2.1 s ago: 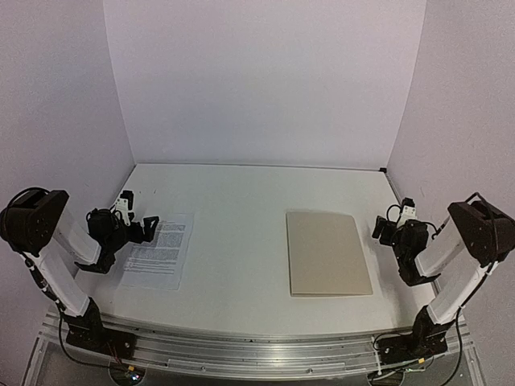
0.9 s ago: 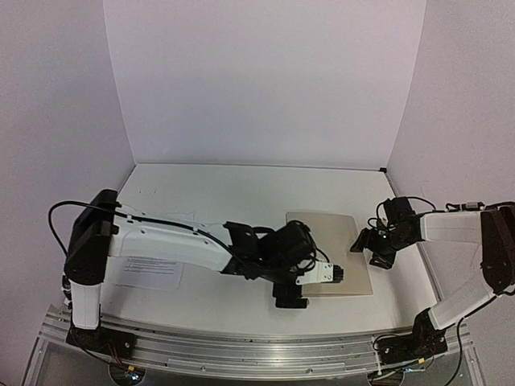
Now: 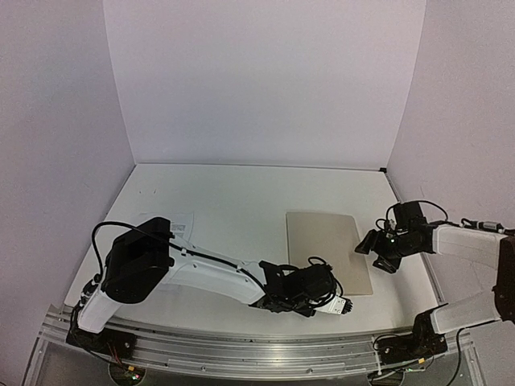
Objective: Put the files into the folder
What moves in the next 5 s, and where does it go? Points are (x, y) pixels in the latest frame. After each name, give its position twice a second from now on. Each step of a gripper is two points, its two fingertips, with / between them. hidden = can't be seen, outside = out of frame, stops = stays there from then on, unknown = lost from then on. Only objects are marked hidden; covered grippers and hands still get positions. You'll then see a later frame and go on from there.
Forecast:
tan folder with metal clip: (327, 253) (327, 252) (327, 252) (328, 247) (329, 246) (329, 245) (327, 242) (323, 239) (325, 231) (308, 228) (290, 228)
robot's left gripper: (320, 281)/(313, 301) (320, 281)/(313, 296) (319, 280)/(313, 293) (318, 277)/(317, 278) (322, 267)/(322, 268) (319, 269)/(319, 269) (320, 268)/(319, 269) (316, 268)/(316, 268) (316, 248)/(310, 281) (229, 203)/(241, 216) (211, 224)/(223, 223)
robot's right gripper: (356, 249)/(374, 263) (355, 251)/(372, 265) (354, 250)/(370, 265) (354, 255)/(372, 271) (355, 255)/(374, 275) (365, 253)/(383, 276) (360, 261)/(369, 280) (363, 262)/(363, 262) (366, 226)/(366, 226) (318, 202)/(318, 202) (260, 217)/(260, 217)

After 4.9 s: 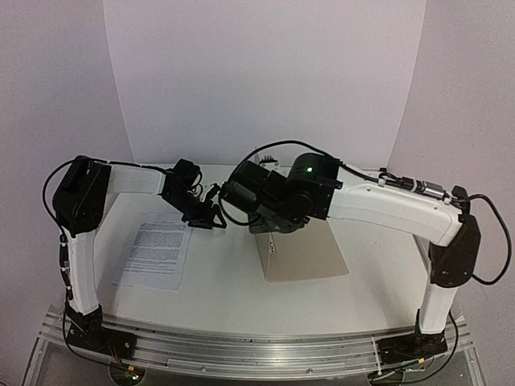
tan folder with metal clip: (291, 228) (287, 230) (282, 232) (281, 235) (290, 243) (295, 250) stops
robot's left gripper: (212, 226)/(225, 226) (220, 216)/(230, 214) (241, 226)/(249, 223) (230, 217)/(240, 214) (204, 202)/(215, 200) (199, 183)/(211, 183) (156, 192)/(176, 188) (120, 234)/(139, 229) (123, 240)/(139, 237) stops
robot's right gripper: (269, 213)/(270, 213) (229, 234)/(230, 234) (225, 245)/(225, 245) (239, 249)/(240, 248) (232, 266)/(236, 264) (184, 284)/(213, 263) (242, 219)/(272, 218) (185, 240)/(203, 241) (178, 249)/(189, 254) (174, 245)/(181, 249) (172, 245)/(178, 249)

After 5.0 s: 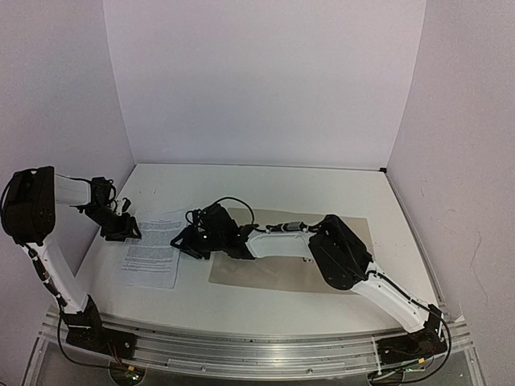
printed paper sheet with title: (154, 249) (157, 243) (182, 200) (261, 193) (305, 224) (312, 229) (306, 237) (303, 241) (300, 244) (298, 247) (295, 246)
robot's left gripper: (125, 239)/(140, 237) (126, 239)/(141, 236) (116, 191)/(138, 187) (159, 170)/(177, 176) (223, 238)/(223, 262) (222, 255)/(217, 281) (228, 262)/(221, 287) (242, 250)/(236, 274) (213, 253)/(211, 268) (216, 249)/(213, 265) (219, 252)/(216, 267)
robot's right gripper: (172, 244)/(179, 248) (173, 248)/(173, 248) (176, 206)/(176, 207) (287, 188)/(287, 189) (332, 222)/(332, 222) (331, 221)/(331, 221) (326, 228)/(326, 228) (321, 233)/(321, 233) (317, 241)/(317, 241) (322, 246)/(326, 247) (319, 247)/(319, 247)

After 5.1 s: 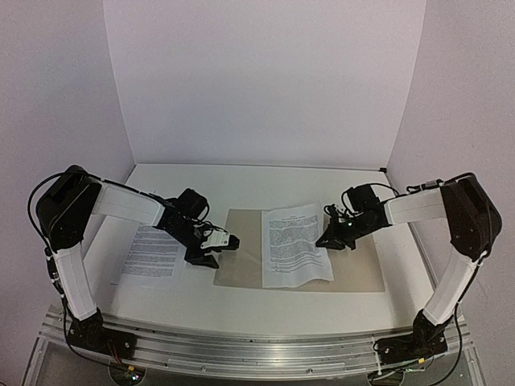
printed paper sheet with title: (295, 245) (291, 235) (270, 236) (261, 237) (258, 247) (258, 255) stops
robot's left gripper: (220, 252)/(217, 267) (221, 255)/(218, 270) (222, 256)/(218, 271) (222, 257)/(218, 271) (218, 258)/(215, 271) (218, 258)/(215, 271) (220, 257)/(217, 269) (220, 257)/(218, 269) (220, 257)/(218, 269) (220, 256)/(218, 268) (214, 246)/(213, 258)
robot's right gripper: (318, 244)/(318, 245) (317, 234)/(317, 234) (295, 234)/(295, 234) (281, 235)/(281, 235) (283, 249)/(284, 249) (284, 252)/(284, 252) (284, 254)/(284, 254) (283, 253)/(283, 253) (281, 255)/(281, 255) (278, 245)/(290, 250) (280, 222)/(291, 225)

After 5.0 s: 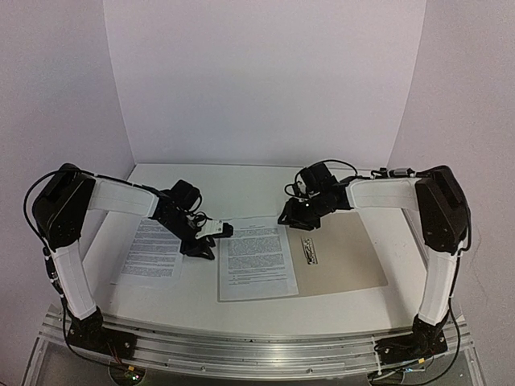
tan folder with metal clip: (298, 255) (299, 256) (291, 257) (288, 257) (288, 257) (283, 257) (279, 257) stops
printed paper sheet with title: (256, 257) (257, 258) (249, 258) (246, 258) (246, 258) (240, 258) (237, 258) stops
robot's left gripper: (214, 246)/(213, 258) (213, 236)/(219, 244) (213, 236)/(219, 244) (254, 215)/(259, 222) (284, 228)/(293, 230) (280, 233)/(290, 233) (277, 239)/(286, 239) (280, 242)/(287, 241) (282, 245)/(287, 244) stops
robot's right gripper: (280, 222)/(291, 225) (303, 243)/(318, 245) (301, 250)/(310, 254) (303, 245)/(314, 250) (306, 247)/(315, 250) (295, 248)/(301, 250) (293, 249)/(299, 252) (296, 255)/(301, 258) (291, 260)/(295, 262) (290, 262)/(293, 264) (289, 264)/(291, 265)

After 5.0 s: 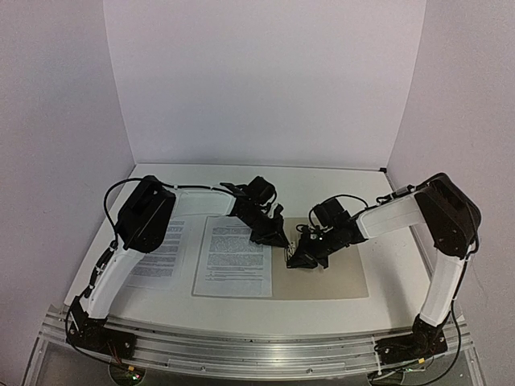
robot's left gripper: (284, 247)/(287, 246) (285, 247)/(286, 246) (285, 247)/(286, 246) (286, 246)/(287, 246) (287, 245)/(288, 245) (288, 244)/(288, 243) (285, 243)/(286, 243) (282, 244)/(287, 243) (280, 235)/(286, 235) (233, 225)/(239, 226) (226, 249)/(231, 250)
robot's right gripper: (289, 264)/(291, 265) (289, 265)/(290, 265) (291, 267)/(291, 267) (294, 266)/(295, 266) (297, 264)/(298, 264) (299, 258)/(299, 258) (295, 245)/(296, 246) (291, 227)/(297, 230) (303, 254)/(304, 254) (285, 259)/(285, 259) (283, 250)/(283, 250)

